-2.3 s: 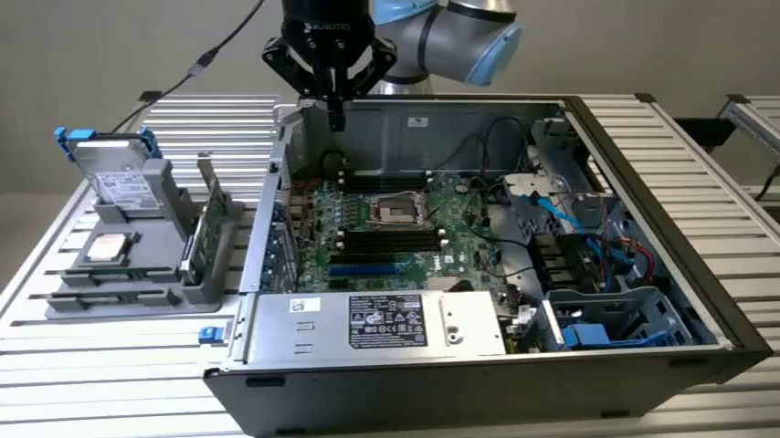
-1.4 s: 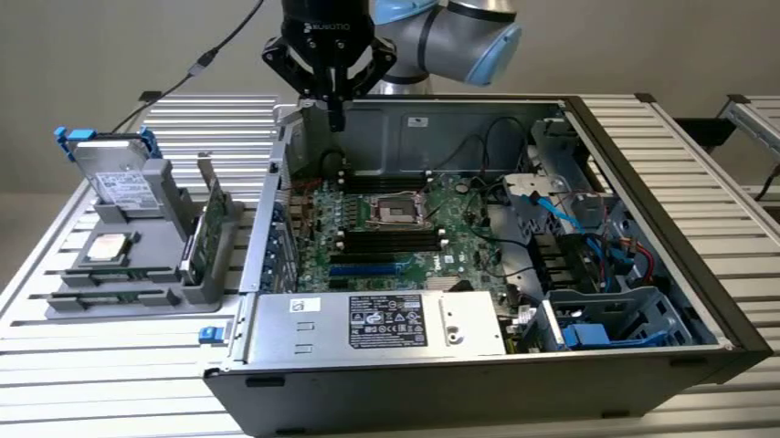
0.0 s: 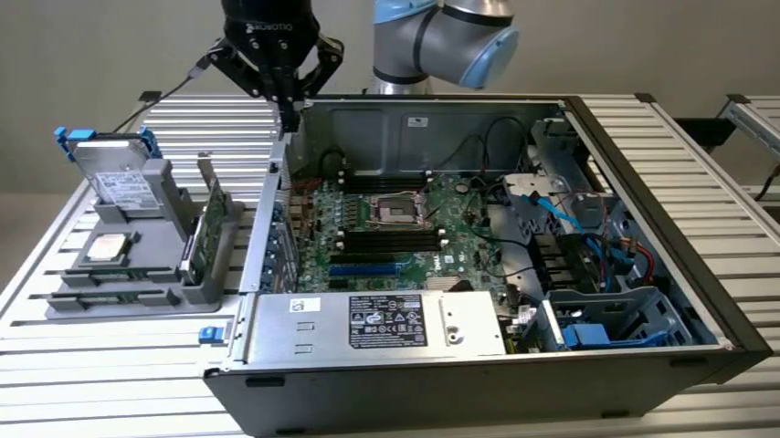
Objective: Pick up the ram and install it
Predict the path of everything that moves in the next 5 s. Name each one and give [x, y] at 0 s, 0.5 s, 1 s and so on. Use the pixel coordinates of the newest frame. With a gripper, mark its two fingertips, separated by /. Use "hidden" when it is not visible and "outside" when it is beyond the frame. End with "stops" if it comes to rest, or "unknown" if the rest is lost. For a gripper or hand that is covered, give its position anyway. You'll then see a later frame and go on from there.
gripper: [291, 125]/[290, 125] [270, 125]/[270, 125] [249, 126]/[249, 126] [228, 126]/[227, 126] [207, 127]/[207, 127] [187, 130]/[187, 130] [169, 137]/[169, 137] [151, 144]/[151, 144] [143, 150]/[143, 150] [137, 157]/[137, 157] [129, 164]/[129, 164]

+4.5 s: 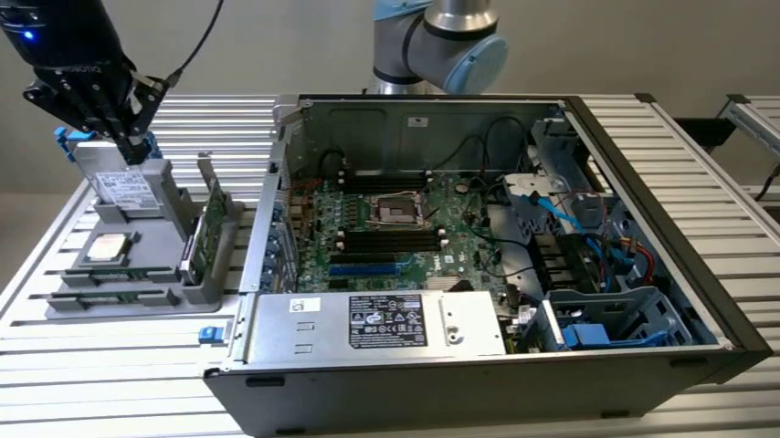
gripper: [137, 157]/[137, 157] [129, 164]/[129, 164] [121, 169]/[121, 169] [114, 174]/[114, 174] [107, 179]/[107, 179] [101, 185]/[101, 185] [95, 191]/[95, 191] [91, 198]/[91, 198] [89, 205]/[89, 205] stops

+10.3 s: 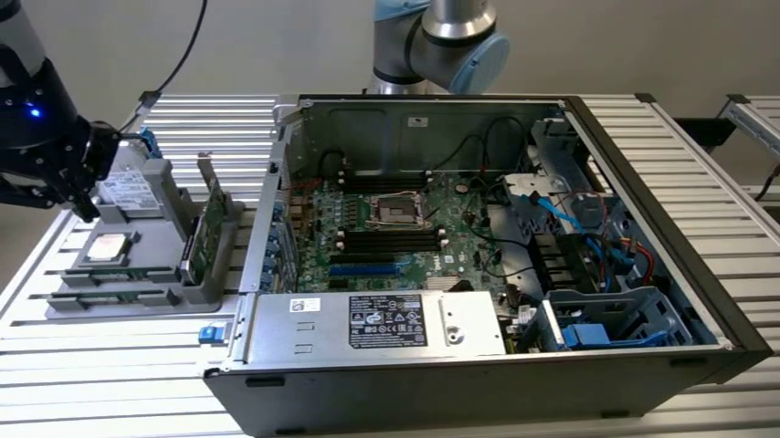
gripper: [87, 213]/[87, 213] [87, 214]/[86, 214] [86, 216]/[86, 216] [85, 218]/[85, 218] [84, 220]/[84, 220] [83, 224]/[83, 224] [82, 228]/[82, 228] [80, 234]/[79, 234] stops

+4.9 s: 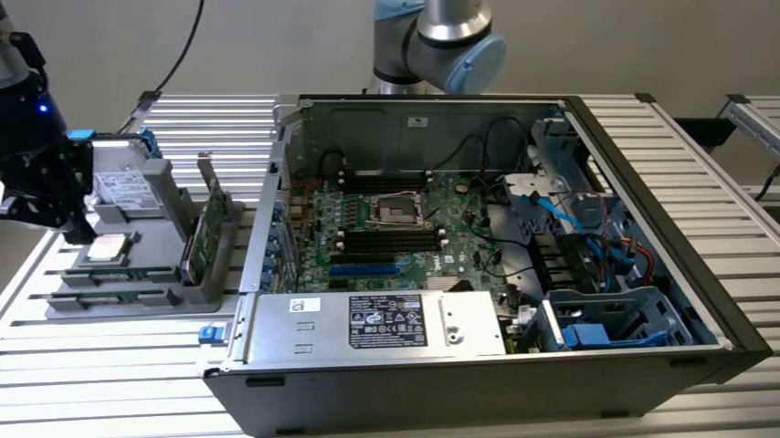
gripper: [82, 239]/[82, 239] [82, 239]/[82, 240] [83, 243]/[83, 243] [87, 238]/[79, 248] [94, 236]/[77, 258] [96, 242]/[80, 262] [97, 246]/[82, 267] [99, 251]/[84, 272] [103, 255]/[88, 276] [106, 260]/[91, 280] [110, 263]/[96, 284]

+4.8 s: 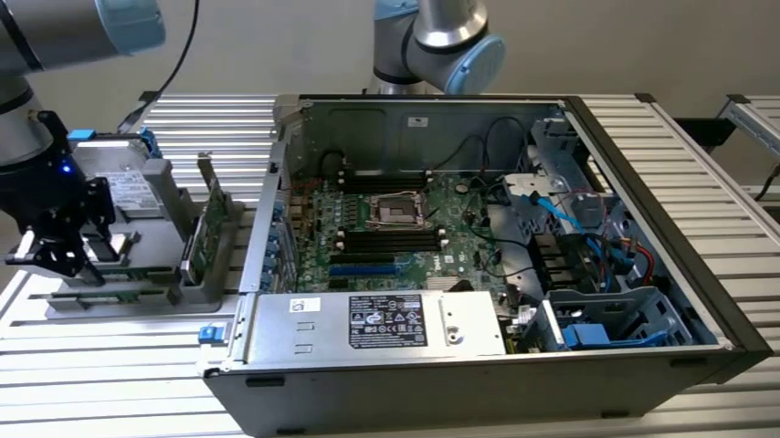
gripper: [108, 261]/[94, 282] [111, 266]/[97, 287] [112, 273]/[98, 295] [112, 278]/[98, 300] [113, 277]/[99, 299] [112, 274]/[99, 297] [110, 273]/[98, 296] [115, 273]/[103, 296] [119, 273]/[107, 296] [125, 276]/[114, 300] [129, 281]/[118, 304]

